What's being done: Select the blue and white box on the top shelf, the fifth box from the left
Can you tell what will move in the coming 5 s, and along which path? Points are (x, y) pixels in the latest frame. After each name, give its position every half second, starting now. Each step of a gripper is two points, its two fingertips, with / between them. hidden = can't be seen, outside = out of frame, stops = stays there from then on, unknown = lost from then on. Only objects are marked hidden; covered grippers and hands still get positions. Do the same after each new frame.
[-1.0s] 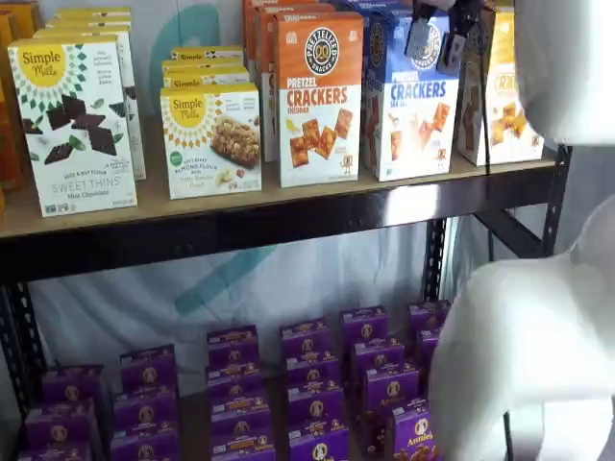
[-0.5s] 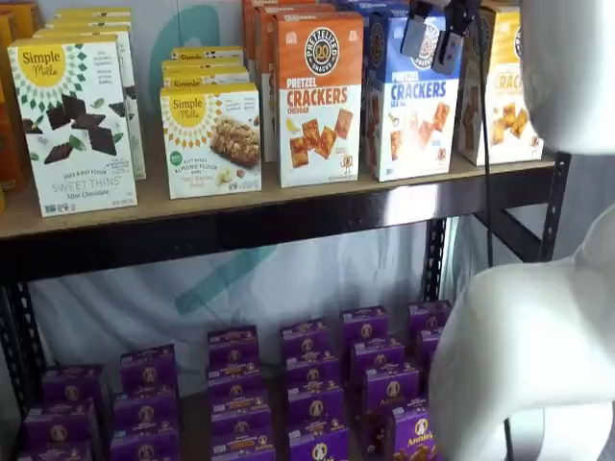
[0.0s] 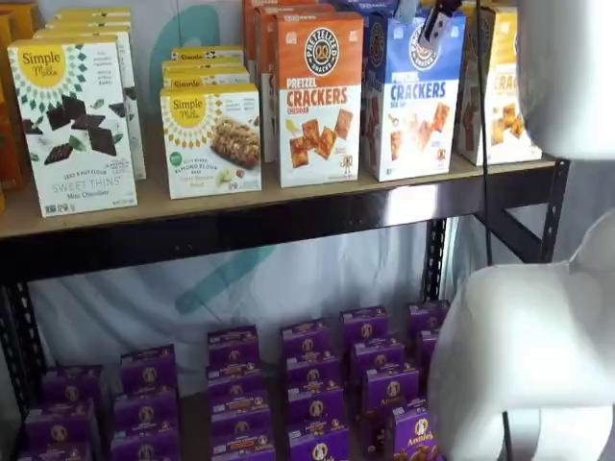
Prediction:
robot gripper: (403, 22)/(427, 47) (399, 4)/(420, 32) (400, 5)/(420, 33) (402, 7)/(421, 37) (402, 10)/(421, 40) (403, 5)/(421, 33) (407, 2)/(425, 29) (411, 4)/(428, 31) stops

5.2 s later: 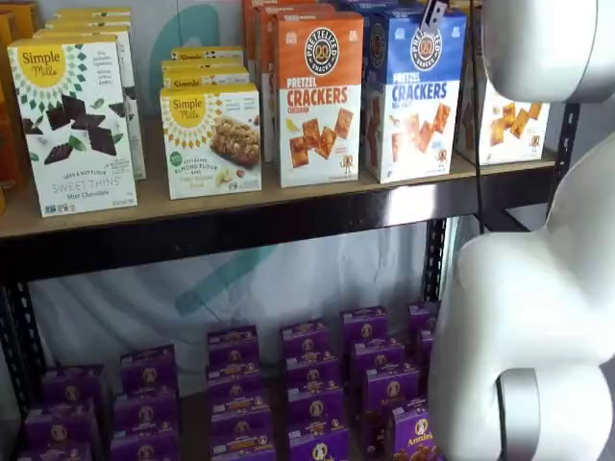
blue and white pretzel crackers box: (414, 95) (414, 95) (414, 95) (414, 96) (414, 96) (414, 96) (412, 96) (414, 96) (421, 96) (432, 98) (446, 107)
robot gripper: (410, 6)/(430, 33) (408, 9)/(428, 36) (407, 19)/(429, 47) (407, 26)/(429, 54) (410, 34)/(426, 55) (410, 40)/(424, 58) (410, 43)/(422, 59) (412, 43)/(423, 59) (419, 42)/(431, 57) (431, 41)/(444, 56) (447, 46)/(460, 62)

